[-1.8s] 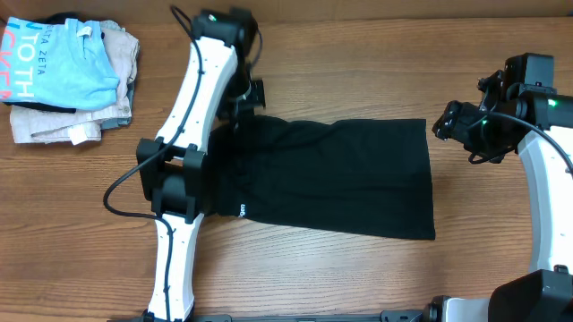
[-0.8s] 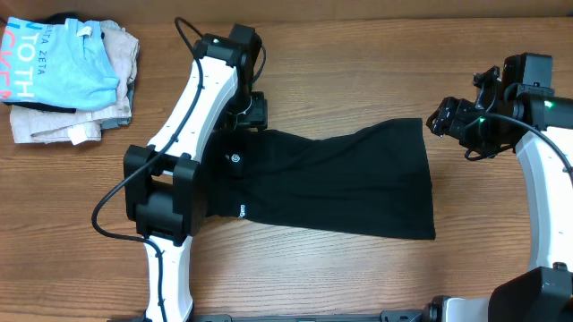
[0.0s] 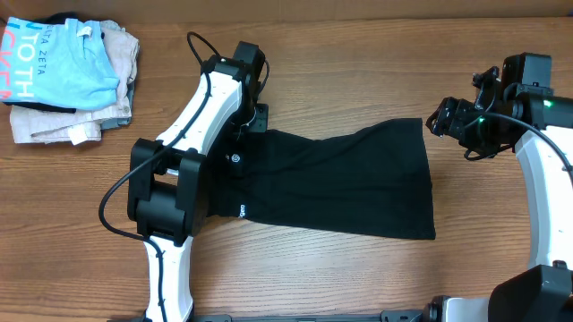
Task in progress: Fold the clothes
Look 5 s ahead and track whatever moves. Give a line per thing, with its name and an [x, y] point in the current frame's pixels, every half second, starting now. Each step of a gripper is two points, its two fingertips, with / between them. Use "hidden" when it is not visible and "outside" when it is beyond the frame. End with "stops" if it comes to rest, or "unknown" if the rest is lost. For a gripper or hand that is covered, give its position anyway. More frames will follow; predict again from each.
black shirt: [313, 182] [313, 182] [295, 157] [295, 157] [295, 158] [295, 159] [294, 160] [292, 170] [292, 174] [291, 174] [297, 172]
robot's left gripper: [247, 136]/[254, 136] [250, 124]/[250, 124] [242, 63]/[242, 63] [247, 71]/[247, 71] [246, 74]/[246, 73] [245, 76]/[246, 76] [224, 87]/[224, 87] [218, 113]/[218, 112] [195, 172]/[206, 173] [180, 153]/[213, 154] [177, 56]/[218, 43]
robot's right gripper: [428, 124]/[459, 138] [430, 113]/[461, 126] [428, 78]/[459, 88] [393, 97]/[419, 102] [387, 102]/[406, 103] [394, 104]/[394, 104] [420, 105]/[420, 105] [420, 136]/[420, 136] [409, 173]/[424, 178] [401, 170]/[427, 178] [404, 179]/[405, 179]

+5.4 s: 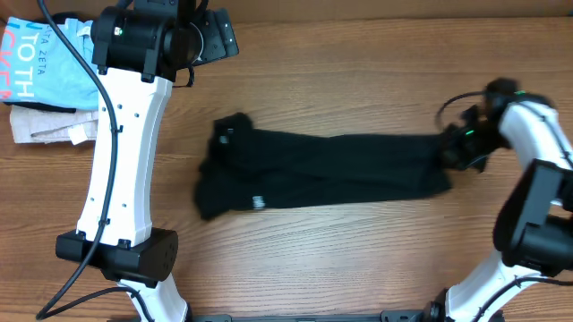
black shirt: [312, 168] [333, 165] [329, 165] [322, 165] [322, 165] [322, 165] [321, 167] [305, 170] [274, 162] [292, 164] [319, 166]
robot's left gripper: [179, 52]/[224, 37] [179, 52]/[226, 36] [181, 58]/[228, 43] [184, 69]/[231, 56] [216, 129]/[253, 126] [237, 166]/[265, 167] [255, 165]/[271, 166] [231, 175]/[231, 175] [230, 143]/[230, 143] [283, 143]/[283, 143] [344, 159]/[355, 165]
robot's right gripper: [443, 160]/[444, 160] [451, 143]/[451, 143] [382, 141]/[383, 141] [332, 146]/[356, 149] [357, 148]/[383, 153] [359, 149]/[386, 152] [359, 148]/[386, 152] [371, 140]/[371, 140] [344, 158]/[344, 158] [338, 160]/[339, 160] [448, 89]/[448, 89]

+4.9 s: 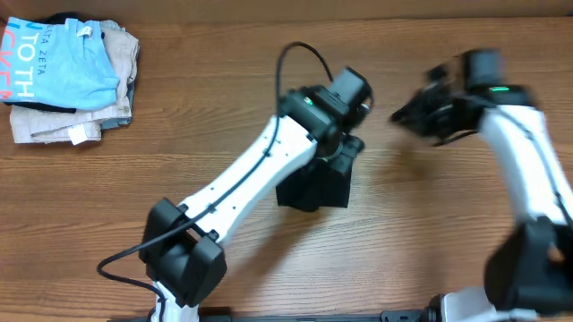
black shirt: [315, 165] [326, 166] [326, 166] [326, 166] [326, 166] [329, 160] [326, 156] [318, 155] [311, 154] stops
robot's left gripper: [337, 158]/[338, 158] [327, 153]/[367, 170] [268, 60]/[318, 62] [268, 86]/[315, 90] [267, 89]/[314, 93] [267, 89]/[313, 95] [273, 127]/[313, 136] [295, 176]/[329, 197] [225, 148]/[257, 170] [269, 111]/[305, 138] [317, 148]/[342, 182]
robot's right gripper: [401, 113]/[401, 113] [462, 95]/[468, 100] [381, 135]/[397, 139] [355, 174]/[371, 176] [355, 173]/[356, 173] [368, 123]/[368, 123] [386, 120]/[420, 130] [392, 122]/[426, 134] [392, 123]/[426, 135] [393, 123]/[427, 136] [433, 120]/[462, 143]

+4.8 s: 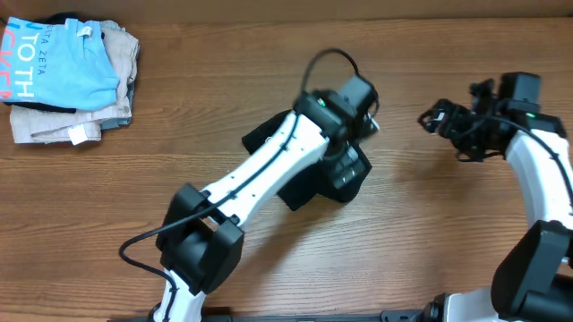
black shirt: [309, 154] [309, 154] [279, 140] [226, 115] hidden hidden [18, 54] [48, 44] [56, 48] stops
robot's left gripper: [317, 140]/[344, 174] [301, 153]/[326, 184] [280, 150]/[282, 152] [215, 108]/[218, 109] outside outside [2, 41]/[7, 40] [25, 26]/[76, 18] outside outside [79, 2]/outside
robot's right gripper: [421, 120]/[453, 140] [431, 121]/[461, 144] [430, 121]/[459, 144] [426, 119]/[454, 141] [409, 122]/[438, 141] [394, 123]/[424, 140] [394, 122]/[424, 139] [394, 122]/[425, 138] [412, 91]/[452, 102] [443, 96]/[496, 103] [476, 109]/[538, 121]

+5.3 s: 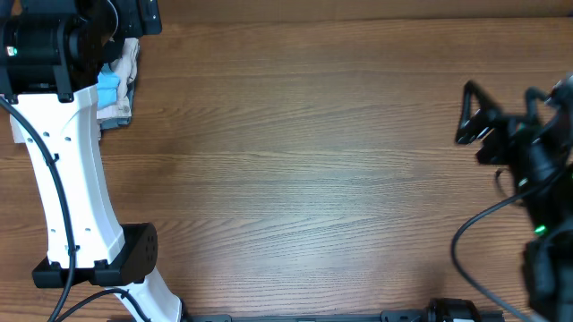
robot's left gripper: [80, 5]/outside [80, 5]/outside [80, 5]/outside [80, 5]/outside [82, 17]/[147, 11] [111, 118]/[170, 114] [160, 171]/[209, 179] [163, 185]/[212, 192] stops
robot's right gripper: [463, 89]/[522, 94] [409, 170]/[454, 164] [401, 185]/[444, 179] stops

